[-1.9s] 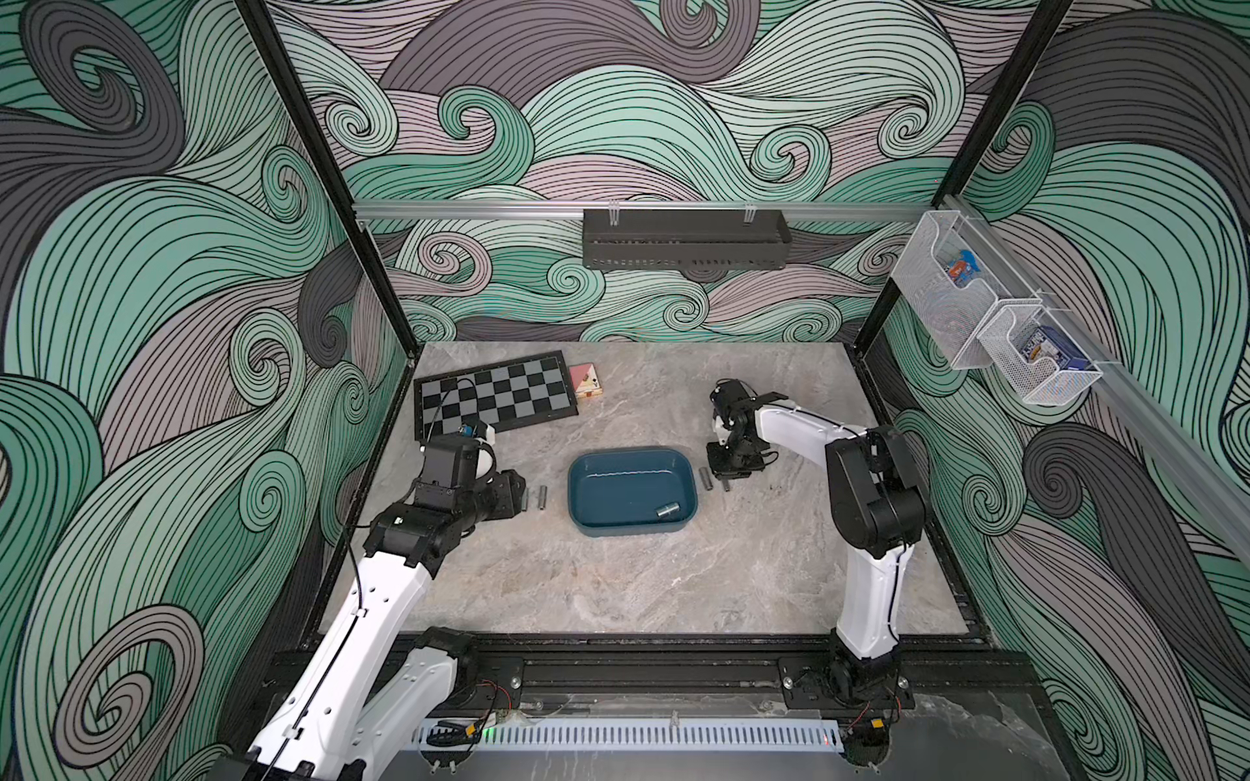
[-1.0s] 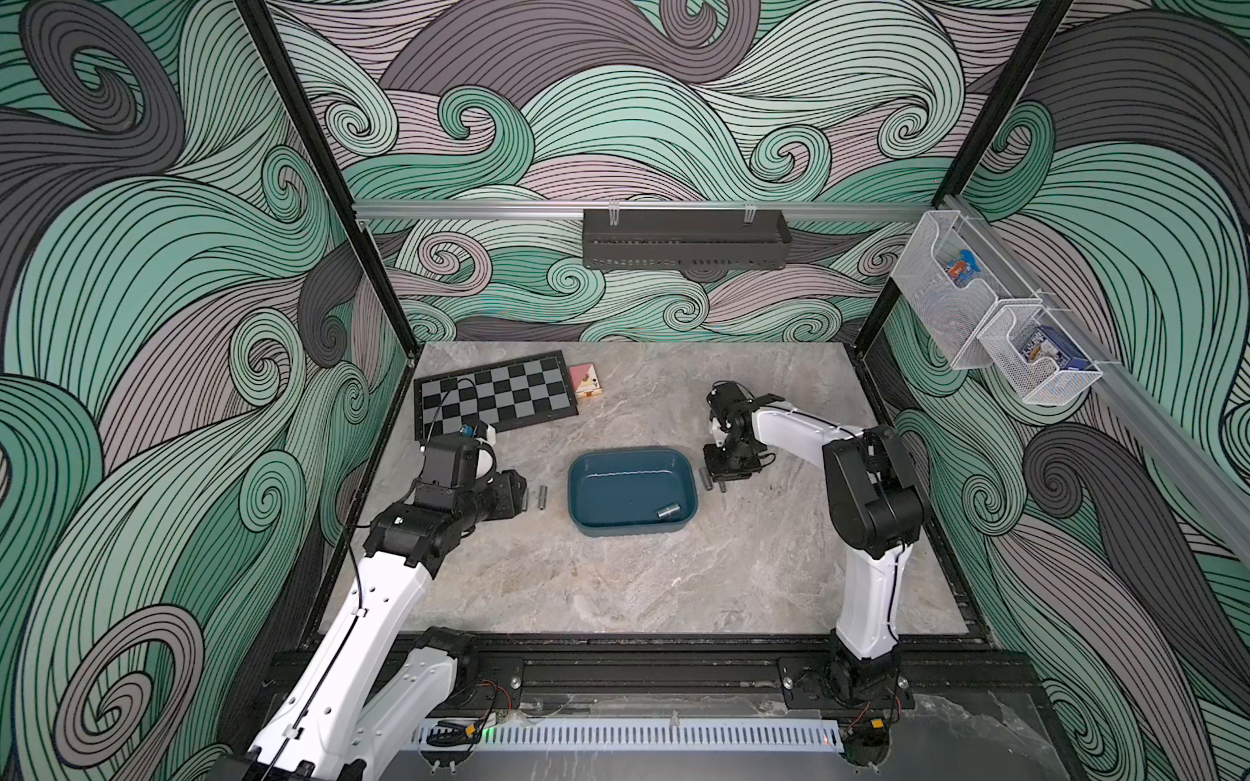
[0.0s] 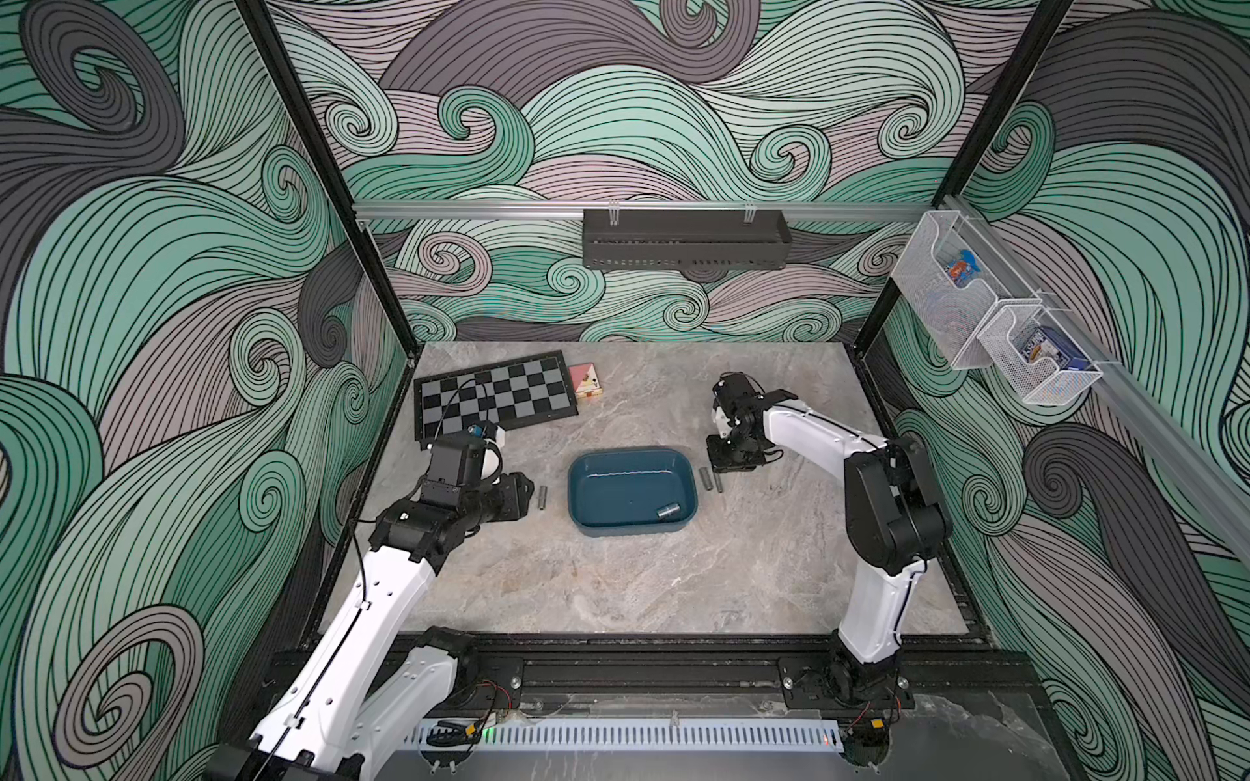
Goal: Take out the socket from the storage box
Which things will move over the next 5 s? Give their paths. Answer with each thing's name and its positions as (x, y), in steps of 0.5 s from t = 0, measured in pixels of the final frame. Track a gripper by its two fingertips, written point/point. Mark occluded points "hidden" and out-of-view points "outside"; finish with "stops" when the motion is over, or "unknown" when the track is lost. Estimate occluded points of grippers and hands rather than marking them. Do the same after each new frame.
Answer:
left gripper: (529, 482)/(498, 482) (615, 497)/(597, 487) (664, 519)/(655, 504) (672, 523)/(664, 506) (670, 509)/(659, 495) (668, 515)/(661, 501) (669, 513)/(664, 504) (669, 507)/(663, 499) (663, 504)/(657, 496) (649, 482)/(642, 476) (559, 466)/(550, 464)

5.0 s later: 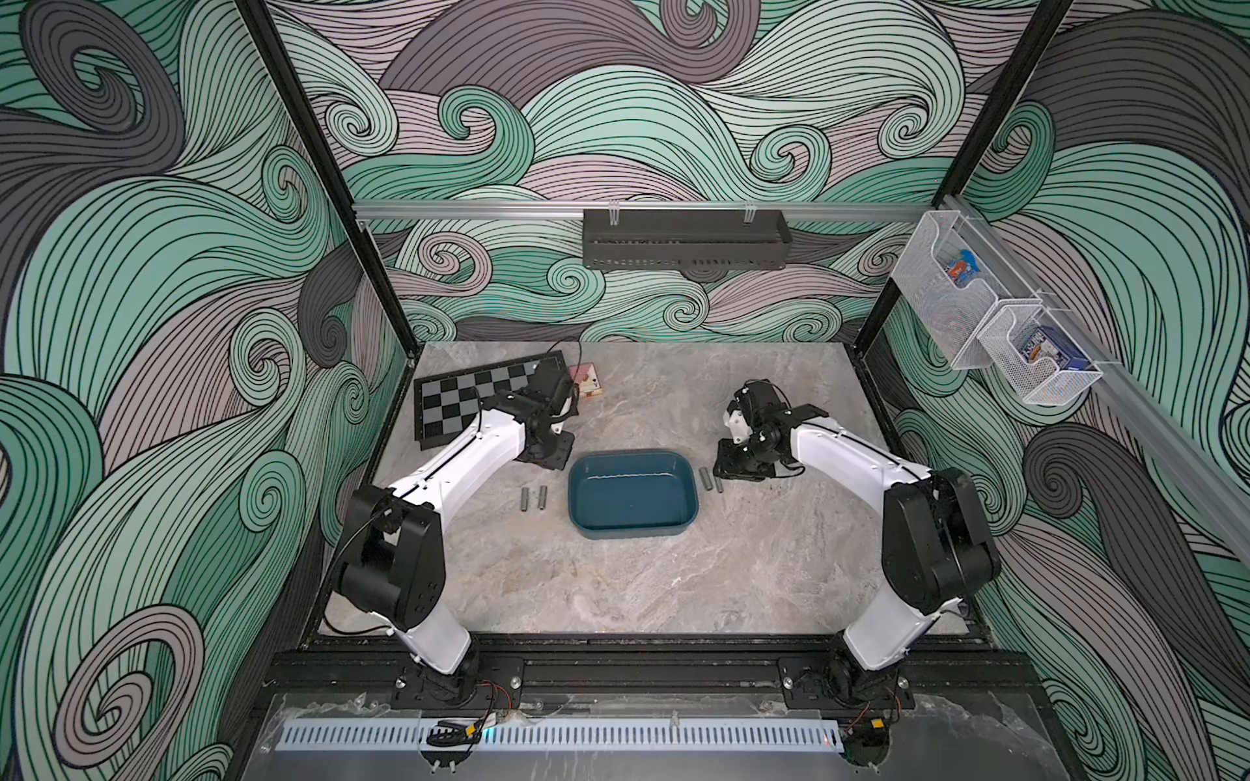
left gripper: (553, 465)/(543, 463) (513, 478)/(503, 478) (514, 490)/(504, 488) (514, 490)/(503, 488) (518, 490)/(500, 488) (521, 486)/(494, 484) (518, 461)/(490, 459) (512, 445)/(480, 445) (507, 436)/(471, 437) (506, 438)/(467, 440) (523, 442)/(482, 441)
right gripper: (717, 476)/(744, 478) (715, 476)/(742, 478) (717, 473)/(744, 476) (717, 473)/(744, 476) (717, 473)/(744, 476) (717, 471)/(744, 474) (719, 469)/(746, 473) (734, 458)/(764, 460) (759, 443)/(794, 444) (771, 450)/(811, 452) (768, 448)/(809, 448)

